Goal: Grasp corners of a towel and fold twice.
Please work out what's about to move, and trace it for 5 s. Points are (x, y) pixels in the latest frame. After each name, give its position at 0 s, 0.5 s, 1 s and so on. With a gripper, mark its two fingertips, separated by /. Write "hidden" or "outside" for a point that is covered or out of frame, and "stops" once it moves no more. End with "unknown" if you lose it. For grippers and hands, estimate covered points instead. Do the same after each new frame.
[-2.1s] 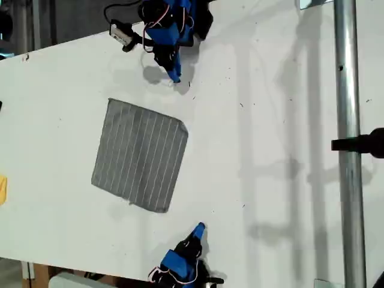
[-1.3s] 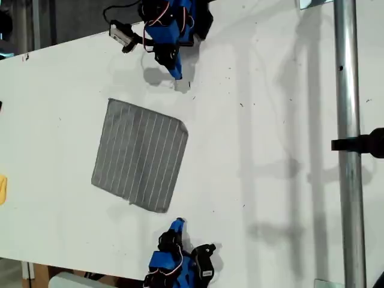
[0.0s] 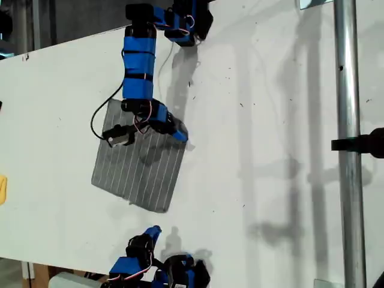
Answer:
grey striped towel: (140, 155) (139, 155) (139, 154) (139, 154) (140, 154) (145, 155) (164, 162) (169, 165) (155, 162) (147, 161) (147, 160)
robot's left gripper: (157, 227)/(157, 227) (157, 226)/(157, 226) (158, 226)/(158, 226) (159, 217)/(161, 204) (158, 211)/(159, 197) (163, 210)/(163, 209) (184, 214)/(184, 214) (188, 219)/(188, 218) (143, 210)/(143, 209) (124, 206)/(124, 206) (145, 206)/(145, 206)
robot's right gripper: (174, 123)/(167, 108) (177, 123)/(169, 108) (177, 127)/(176, 125) (179, 128)/(178, 127) (182, 128)/(182, 127) (183, 130)/(182, 129) (200, 128)/(200, 128) (198, 123)/(198, 123) (151, 119)/(151, 118) (130, 119)/(129, 119) (161, 119)/(161, 119)

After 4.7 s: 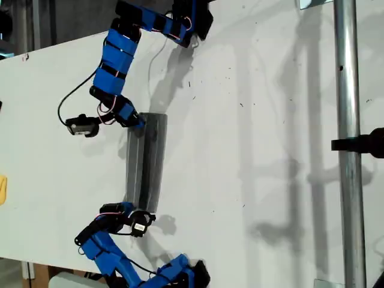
grey striped towel: (146, 161) (148, 160) (149, 159) (149, 159) (149, 159) (149, 159) (149, 157) (153, 148) (169, 125) (168, 131) (167, 136)
robot's left gripper: (131, 208)/(131, 208) (150, 206)/(150, 205) (143, 217)/(143, 202) (161, 229)/(161, 228) (190, 221)/(190, 221) (192, 220)/(192, 220) (192, 221)/(192, 221) (192, 222)/(192, 221) (192, 222)/(192, 222) (190, 221)/(190, 221) (198, 224)/(198, 224)
robot's right gripper: (144, 120)/(143, 120) (160, 119)/(160, 119) (152, 105)/(147, 89) (166, 69)/(167, 48) (180, 72)/(186, 49) (162, 96)/(166, 74) (156, 118)/(158, 101) (161, 98)/(161, 97) (164, 108)/(164, 108) (143, 146)/(145, 139) (166, 92)/(166, 92)

